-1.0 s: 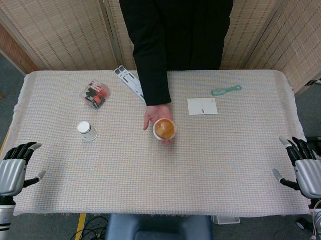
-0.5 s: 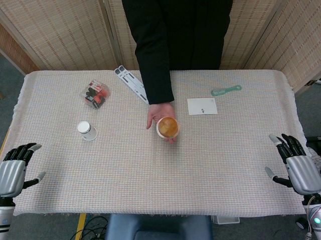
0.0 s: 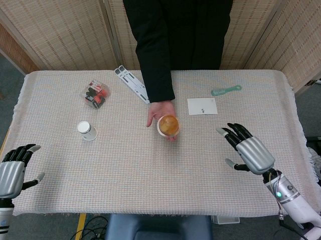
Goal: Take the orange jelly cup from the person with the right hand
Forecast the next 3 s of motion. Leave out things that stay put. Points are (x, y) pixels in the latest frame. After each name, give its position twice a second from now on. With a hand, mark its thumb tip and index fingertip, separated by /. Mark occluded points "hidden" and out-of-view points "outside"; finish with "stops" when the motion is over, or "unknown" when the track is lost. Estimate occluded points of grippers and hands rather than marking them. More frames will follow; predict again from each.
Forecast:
orange jelly cup: (169, 126) (168, 127) (166, 127) (169, 126) (186, 123) (206, 136) (204, 142)
left robot hand: (44, 173)/(40, 146) (39, 175)/(34, 149) (36, 177)/(31, 151) stops
right robot hand: (226, 160)/(217, 129) (183, 148)/(168, 118) (169, 139)/(157, 113) (170, 135)/(161, 118) (185, 131)/(177, 116) (205, 143)/(197, 128) (205, 149)/(197, 130)
person's hand: (147, 127)/(168, 140) (151, 128)/(167, 140) (148, 127)/(166, 141) (144, 125)/(165, 139) (143, 123)/(165, 136) (143, 120)/(166, 133) (141, 119)/(164, 131)

